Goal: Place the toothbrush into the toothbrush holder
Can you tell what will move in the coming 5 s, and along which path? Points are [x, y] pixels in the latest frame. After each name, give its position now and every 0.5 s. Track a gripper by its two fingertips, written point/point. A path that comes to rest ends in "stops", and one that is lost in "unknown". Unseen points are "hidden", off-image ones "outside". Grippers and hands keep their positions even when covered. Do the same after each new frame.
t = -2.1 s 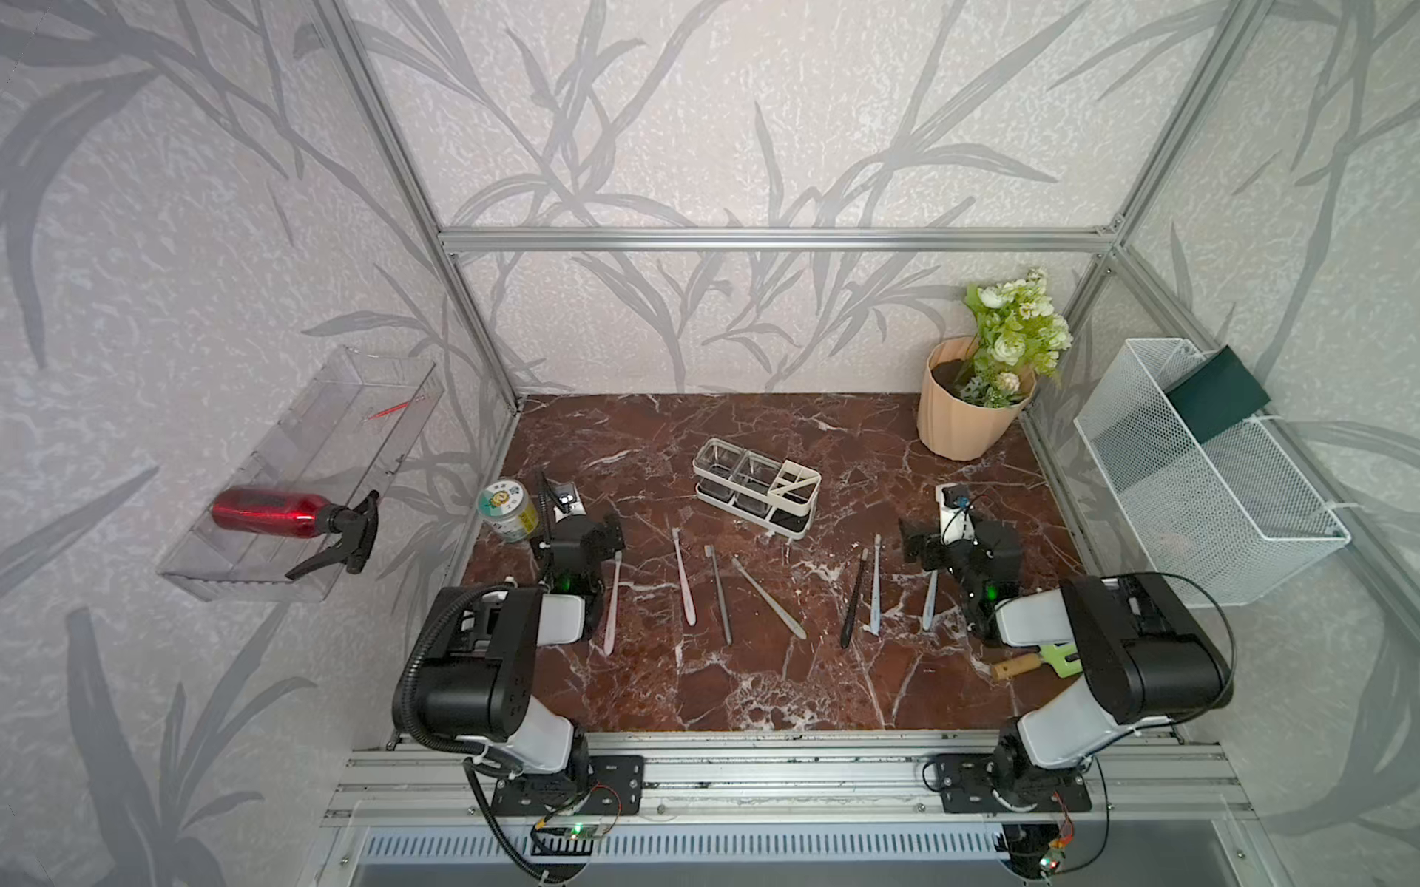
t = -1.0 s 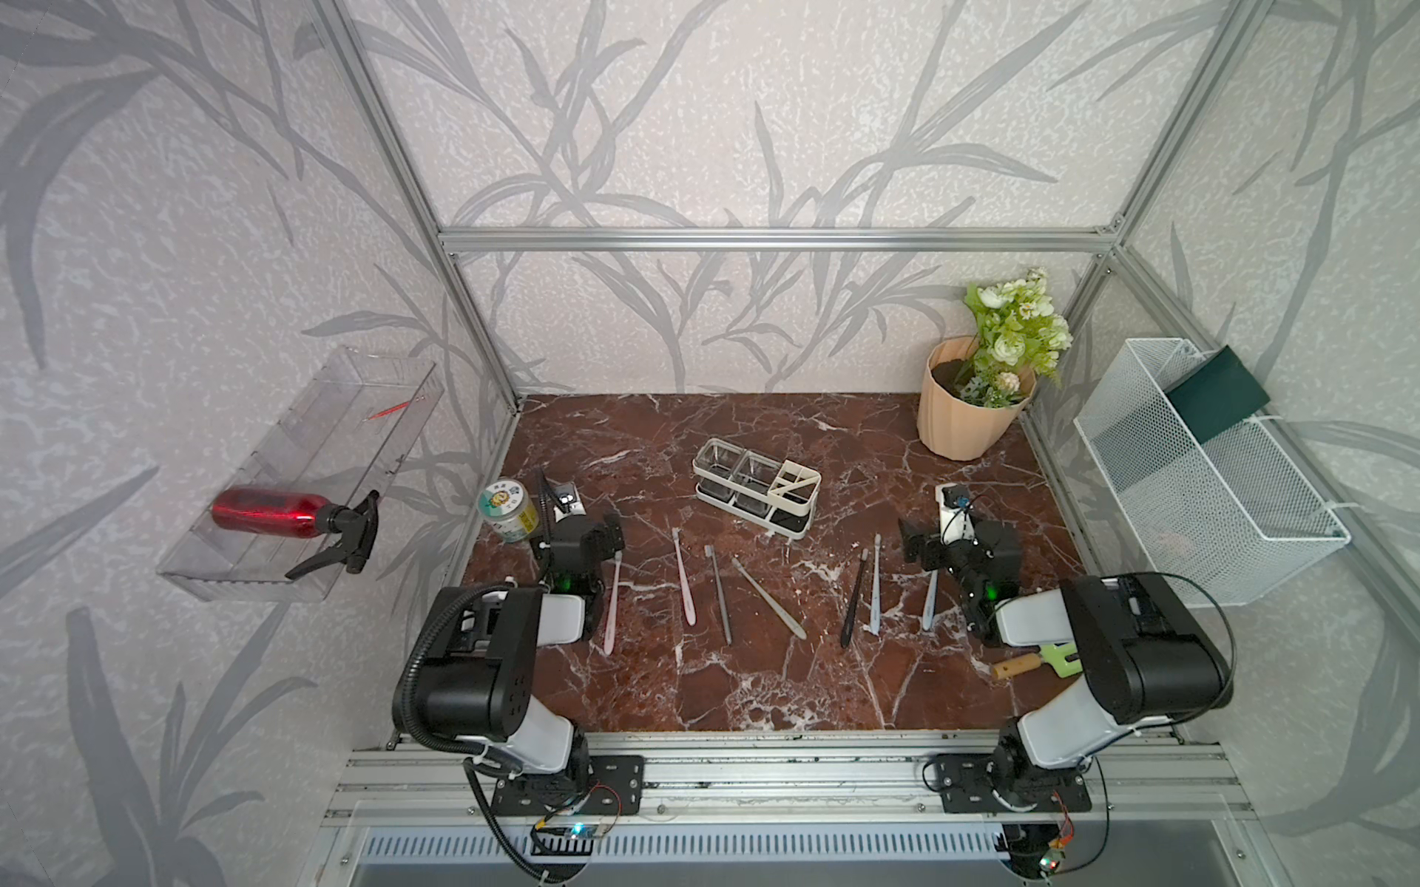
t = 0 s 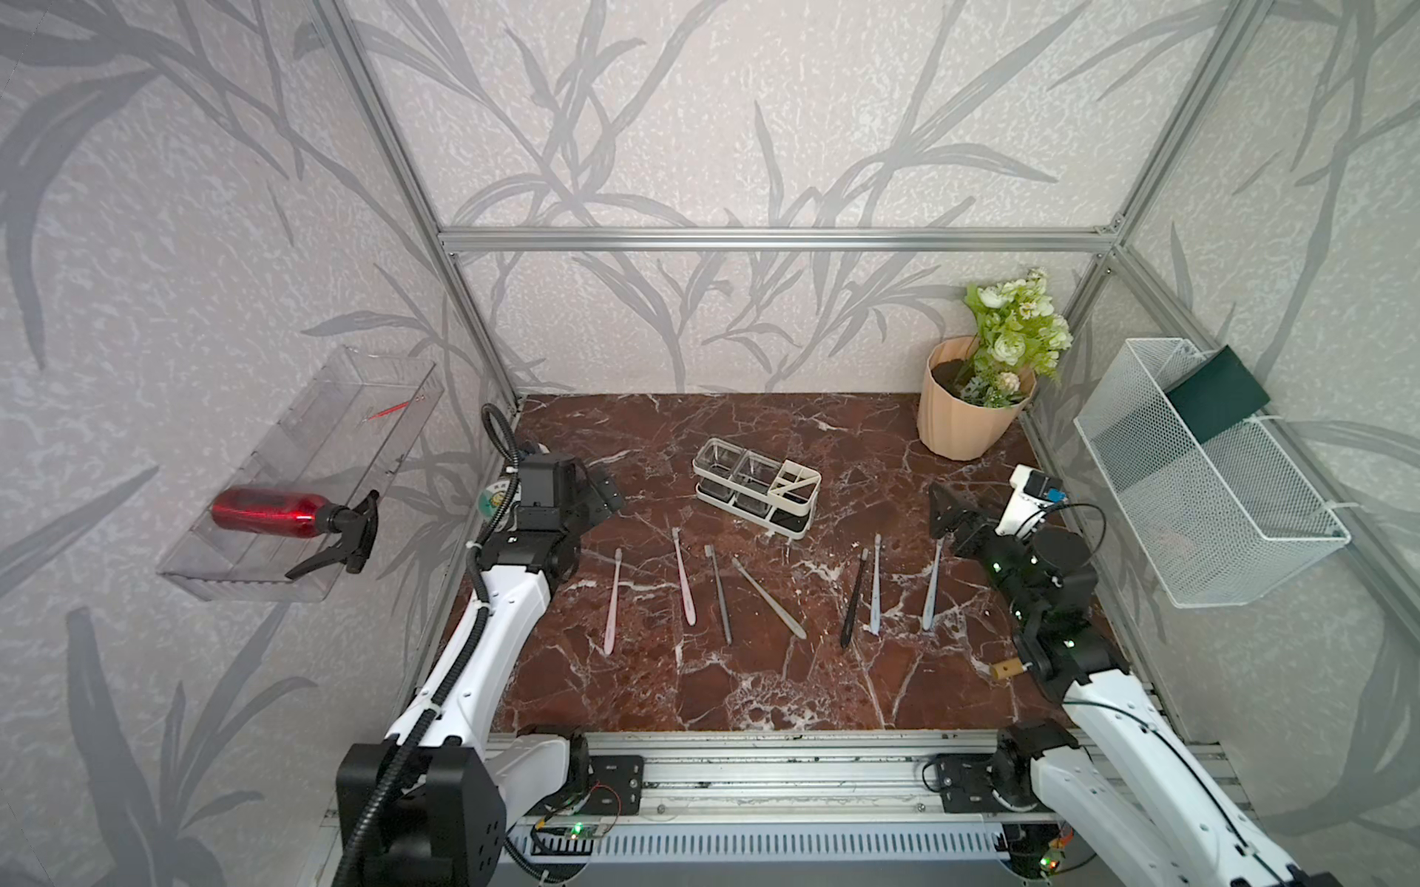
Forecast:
robot's left gripper: [557, 514]/[605, 482] [577, 567]/[627, 543] [587, 559]/[625, 547] [595, 569]/[625, 562] [602, 562]/[621, 558] [606, 560]/[617, 558] [609, 560]/[615, 559] [610, 561]/[612, 561] [605, 564]/[607, 564] [605, 551]/[606, 551] [617, 543]/[618, 543]
robot's right gripper: [932, 486]/[976, 496] [912, 528]/[956, 542] [884, 544]/[933, 547] [885, 541]/[935, 543] [884, 542]/[934, 544] [885, 542]/[936, 543] [885, 542]/[936, 543] [884, 544]/[934, 545] [879, 547]/[929, 548] [870, 553]/[919, 553] [813, 586]/[853, 567]

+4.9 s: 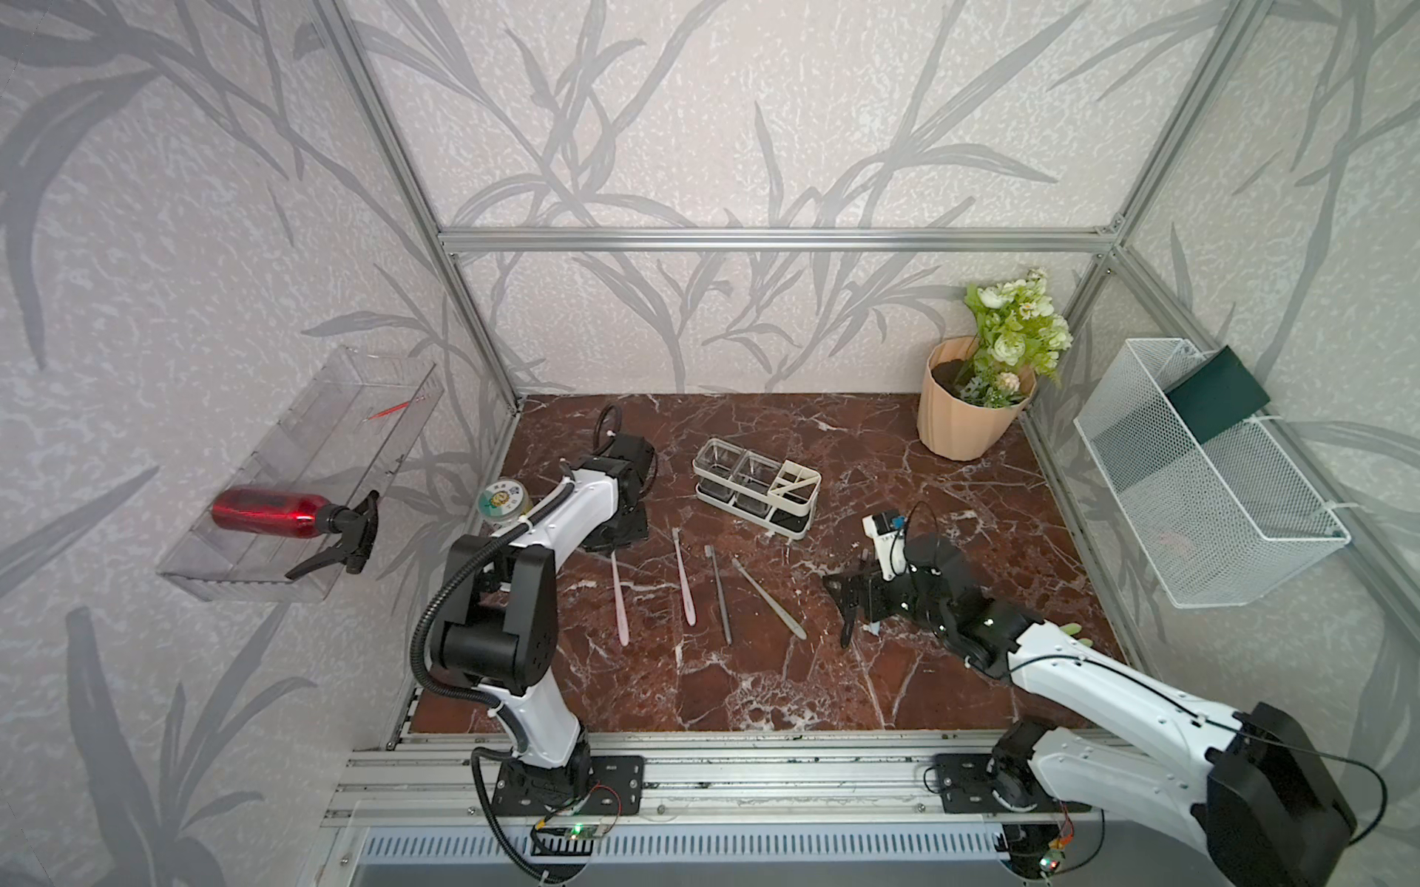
pink toothbrush: [619, 592] [632, 597] [654, 594] [699, 594] [734, 590] [741, 581] [743, 581] [739, 585] stops
robot's left gripper: [611, 544]/[613, 543] [626, 545]/[627, 545] [642, 542]/[644, 541] [690, 539]/[692, 539] [721, 534]/[723, 534] [728, 531]/[729, 531] [727, 533]/[729, 532] [708, 535]/[740, 524] [682, 531]/[714, 516] [695, 548]/[721, 534] [703, 550]/[715, 544]
robot's right gripper: [825, 580]/[868, 566] [795, 599]/[832, 575] [764, 630]/[794, 601] [743, 644]/[768, 610] [738, 646]/[757, 617] [740, 639]/[750, 625] [748, 633]/[751, 628] stops

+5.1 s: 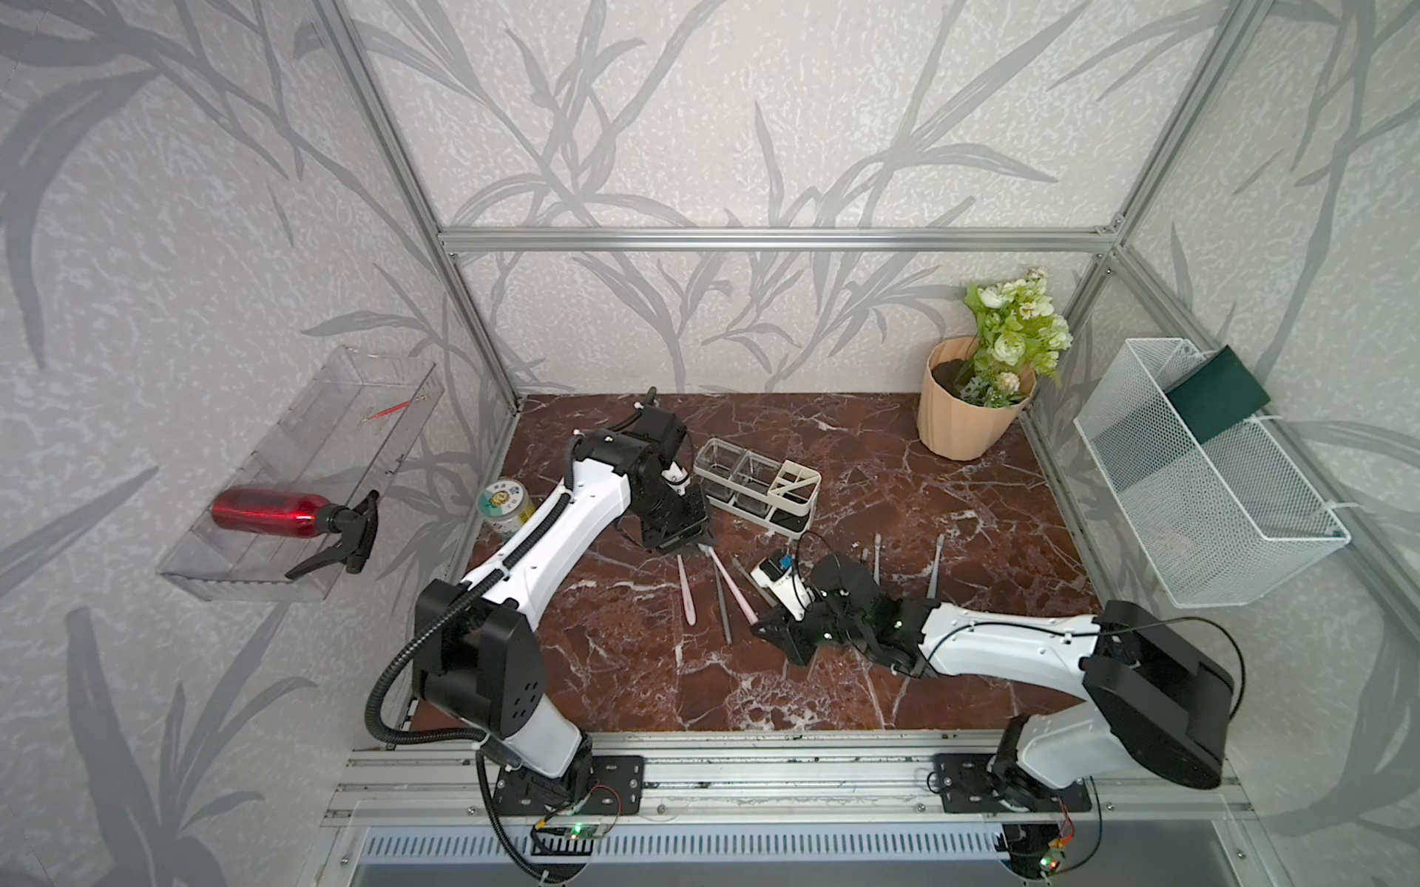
pink toothbrush: [734, 590] [728, 569] [721, 548] [714, 528] [748, 468] [770, 456] [774, 462] [779, 468] [777, 472] hidden hidden
robot's left gripper: [705, 549]/[714, 544] [708, 550]/[713, 547] [706, 549]/[710, 548] [691, 491]/[694, 490] [738, 417]/[742, 417] [758, 412]/[762, 412] [765, 417]/[769, 418] [773, 430]/[776, 431] [777, 443]/[780, 444] [775, 460]/[778, 460] [778, 468]/[781, 468]
robot's right gripper: [752, 632]/[754, 629] [751, 634]/[753, 631] [750, 637]/[763, 618] [803, 588]/[844, 560] [853, 557]/[903, 547] [857, 557]/[908, 548] [853, 560]/[903, 551] [852, 561]/[901, 551] stops

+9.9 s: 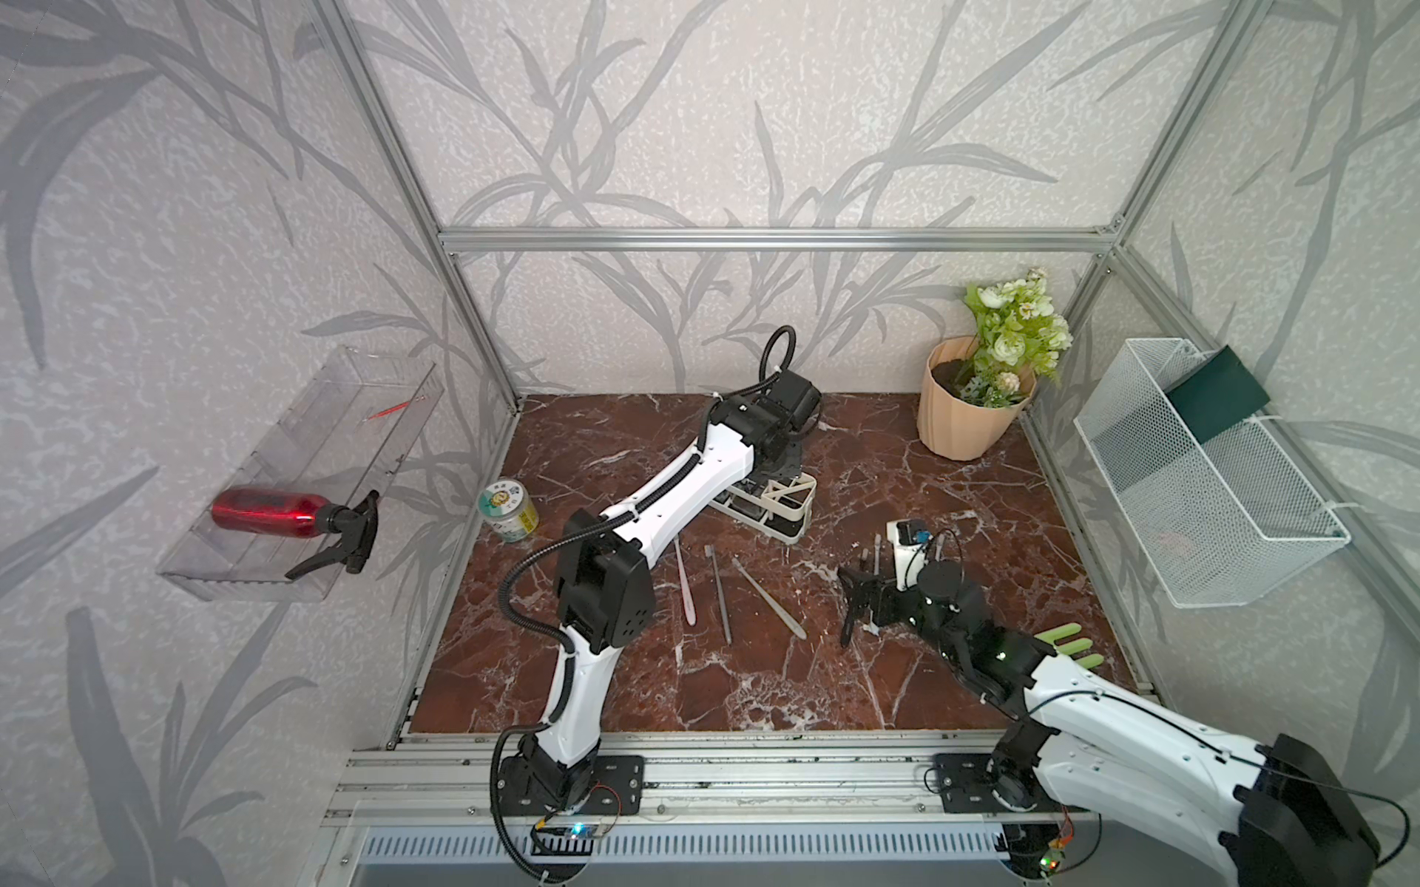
pink toothbrush: [683, 579] [683, 579] [683, 579] [683, 579] [683, 579] [683, 579] [683, 579] [685, 578] [687, 577] [698, 579] [714, 584]
robot's left gripper: [767, 464]/[769, 464] [765, 463]/[772, 464] [753, 463]/[787, 465] [724, 440]/[771, 438] [647, 511]/[686, 499] [658, 528]/[684, 517] [664, 531]/[682, 524] [664, 539]/[674, 535] stops
robot's right gripper: [841, 570]/[889, 559] [841, 570]/[889, 559] [841, 570]/[889, 559] [841, 570]/[889, 559] [840, 571]/[887, 560] [838, 573]/[885, 561] [836, 575]/[883, 562] [836, 575]/[883, 562] [836, 574]/[883, 561] [829, 576]/[875, 562] [804, 590]/[842, 571]

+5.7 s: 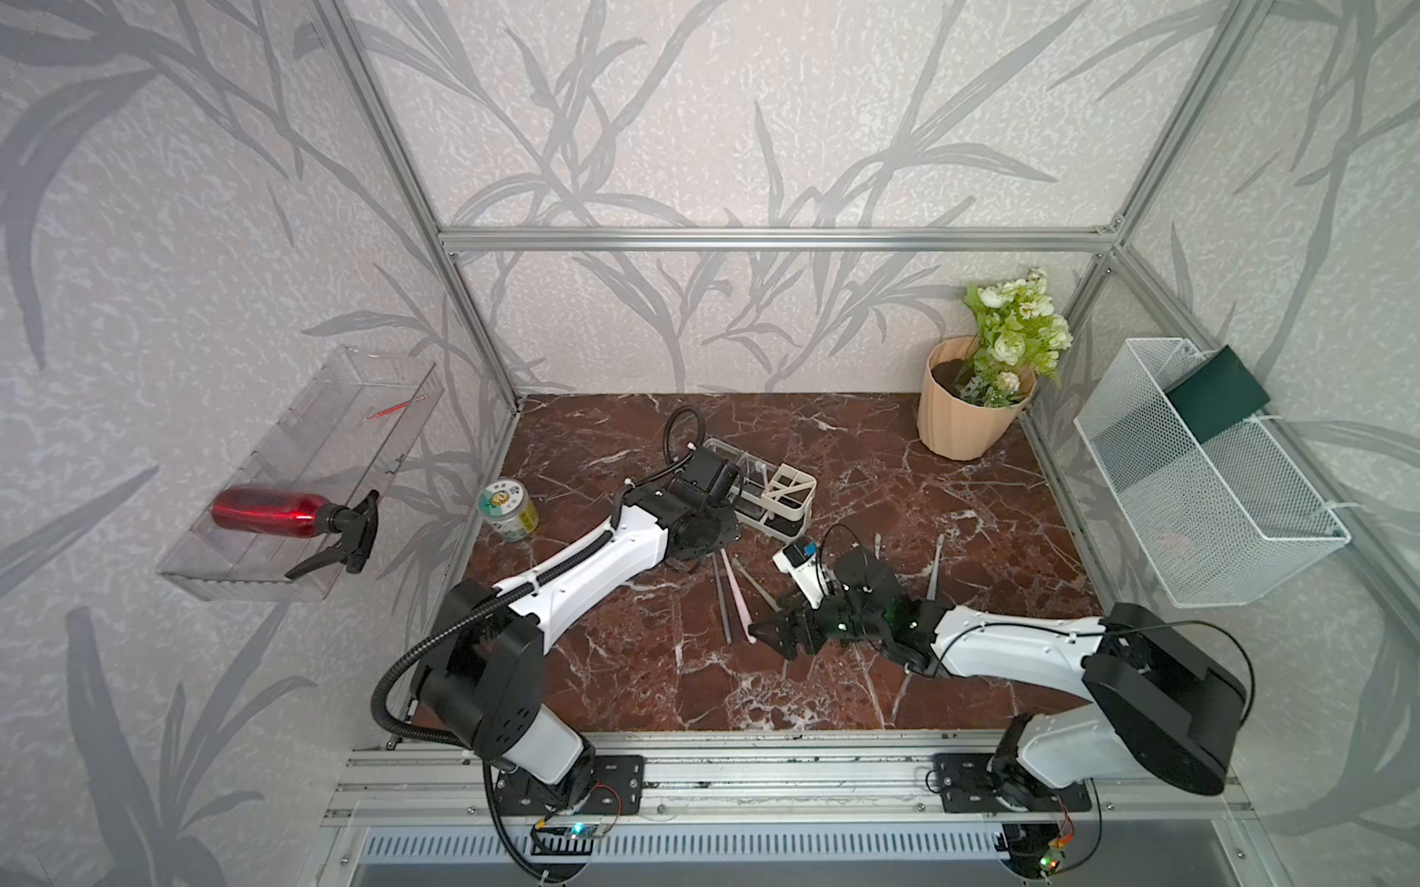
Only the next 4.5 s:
pink toothbrush: [737, 590] [742, 585] [743, 585] [742, 584] [737, 577] [737, 579] [737, 577] [737, 575] [754, 525] [779, 463]
robot's left gripper: [715, 534]/[717, 533] [723, 533]/[724, 532] [723, 533]/[725, 532] [715, 533]/[740, 522] [699, 530]/[731, 514] [710, 540]/[732, 528] [720, 537]/[727, 532] [722, 536]/[725, 534] [712, 487]/[716, 485] [774, 397]/[778, 397]
robot's right gripper: [751, 631]/[774, 605] [747, 629]/[757, 618] [753, 625]/[756, 622] [755, 626]/[758, 623] [753, 620]/[755, 618] [753, 621]/[755, 618] [753, 619]/[755, 616] [753, 618]/[755, 615] [791, 594]/[817, 572] [846, 560]/[888, 549]

